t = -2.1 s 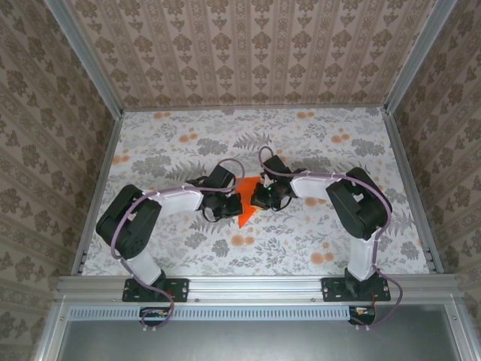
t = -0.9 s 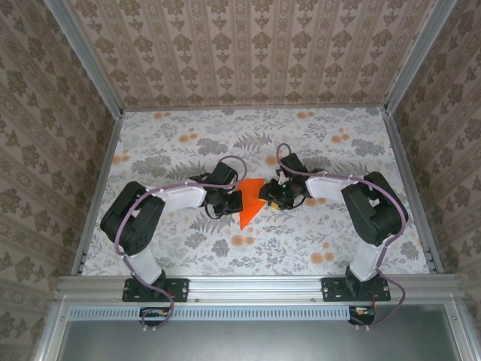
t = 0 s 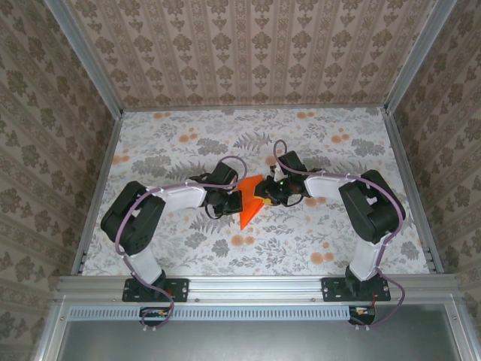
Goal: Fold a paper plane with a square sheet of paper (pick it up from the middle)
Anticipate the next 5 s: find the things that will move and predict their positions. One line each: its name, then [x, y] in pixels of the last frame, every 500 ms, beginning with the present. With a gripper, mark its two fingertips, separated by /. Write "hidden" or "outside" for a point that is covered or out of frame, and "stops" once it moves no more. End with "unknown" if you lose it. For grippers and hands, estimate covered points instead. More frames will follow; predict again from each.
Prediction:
orange folded paper: [250, 197] [250, 197] [258, 186] [266, 183] [271, 197] [272, 196] [273, 197] [273, 197] stops
robot's left gripper: [239, 210]/[239, 210] [238, 210]/[239, 210] [221, 191]/[232, 187] [215, 177]/[236, 174] [239, 185]/[258, 194] [252, 193]/[266, 207] [260, 201]/[267, 210] [262, 201]/[266, 207] [264, 201]/[269, 208] [267, 203]/[268, 205] [266, 200]/[266, 201]
robot's right gripper: [254, 196]/[259, 200] [253, 199]/[256, 201] [259, 189]/[259, 189] [267, 178]/[268, 178] [272, 193]/[273, 193] [276, 194]/[276, 194] [275, 196]/[276, 197] [275, 195]/[277, 198] [275, 198]/[276, 200] [273, 192]/[282, 202] [285, 179]/[296, 189]

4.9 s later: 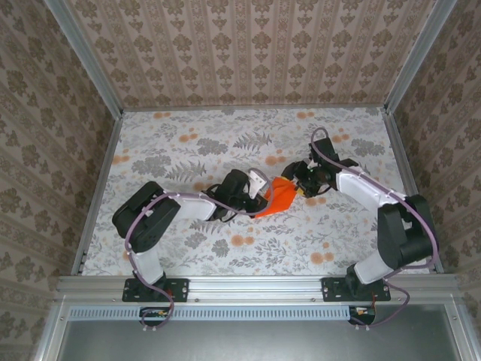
robot's left gripper: [266, 202]/[267, 203] [267, 201]/[267, 201] [269, 203]/[269, 203] [268, 203]/[268, 203] [268, 206]/[269, 206] [268, 203]/[268, 203] [266, 204]/[270, 202] [260, 195]/[266, 194] [267, 198]/[270, 198] [265, 204]/[269, 204] [264, 206]/[266, 206]
robot's right gripper: [283, 178]/[294, 189] [279, 185]/[288, 192] [275, 194]/[284, 200] stops

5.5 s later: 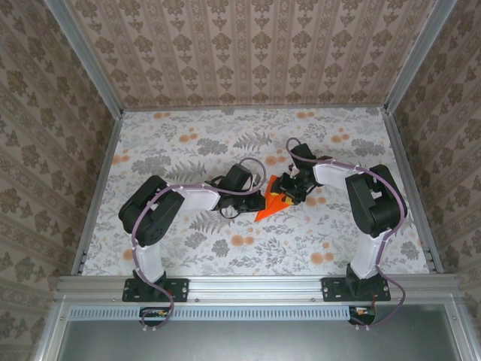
robot's right gripper: [274, 196]/[284, 203] [272, 197]/[284, 203] [274, 198]/[284, 204] [274, 198]/[284, 204] [274, 198]/[284, 204] [275, 199]/[284, 204] [275, 199]/[284, 204] [276, 195]/[287, 200] [271, 193]/[273, 194] [267, 200]/[268, 201] [268, 202]/[269, 203]

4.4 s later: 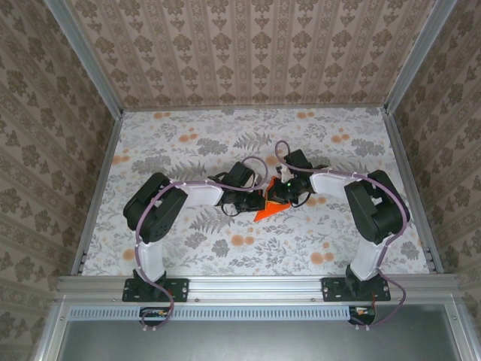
robot's right gripper: [267, 200]/[268, 200] [268, 203]/[268, 203] [276, 196]/[276, 196] [275, 192]/[275, 192] [264, 206]/[264, 206] [275, 190]/[275, 190] [288, 175]/[288, 175] [267, 199]/[268, 199] stops

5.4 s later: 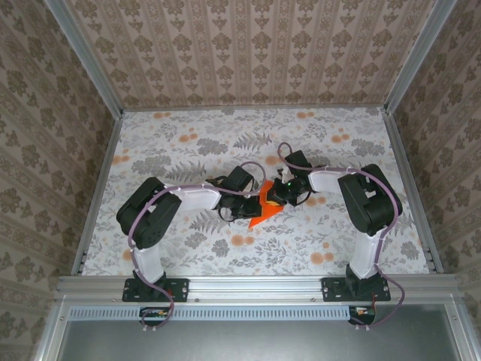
robot's left gripper: [259, 215]/[259, 215] [259, 217]/[262, 217] [259, 220]/[261, 219] [255, 221]/[257, 220] [252, 224]/[253, 224] [253, 212]/[254, 212] [257, 215]/[257, 215] [254, 220]/[254, 220] [253, 218]/[253, 218] [255, 221]/[255, 221] [255, 222]/[255, 222]

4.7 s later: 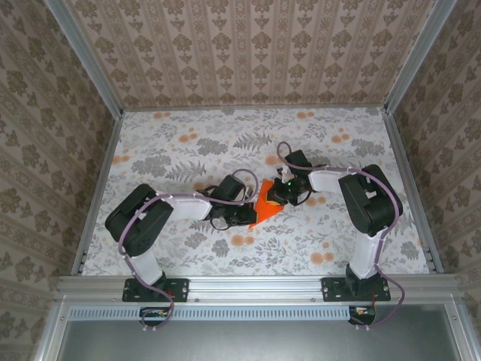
orange folded paper: [268, 202] [268, 202] [268, 202] [268, 202] [266, 203] [265, 204] [259, 192] [254, 179] [249, 167] [247, 170] [247, 172]
robot's left gripper: [255, 222]/[255, 222] [255, 222]/[255, 222] [255, 222]/[255, 222] [252, 220]/[256, 219] [222, 188]/[241, 182] [212, 195]/[232, 186] [214, 198]/[232, 187] [228, 192]/[240, 180] [242, 183]/[247, 174] [247, 177]/[247, 174] [239, 182]/[239, 182]
robot's right gripper: [267, 201]/[268, 201] [258, 211]/[259, 211] [269, 193]/[269, 193] [283, 174]/[288, 178] [271, 196]/[279, 202] [261, 199]/[267, 204] [257, 200]/[259, 201] [251, 175]/[252, 176] [246, 165]/[246, 166] [246, 168]/[246, 169] [260, 168]/[269, 178]

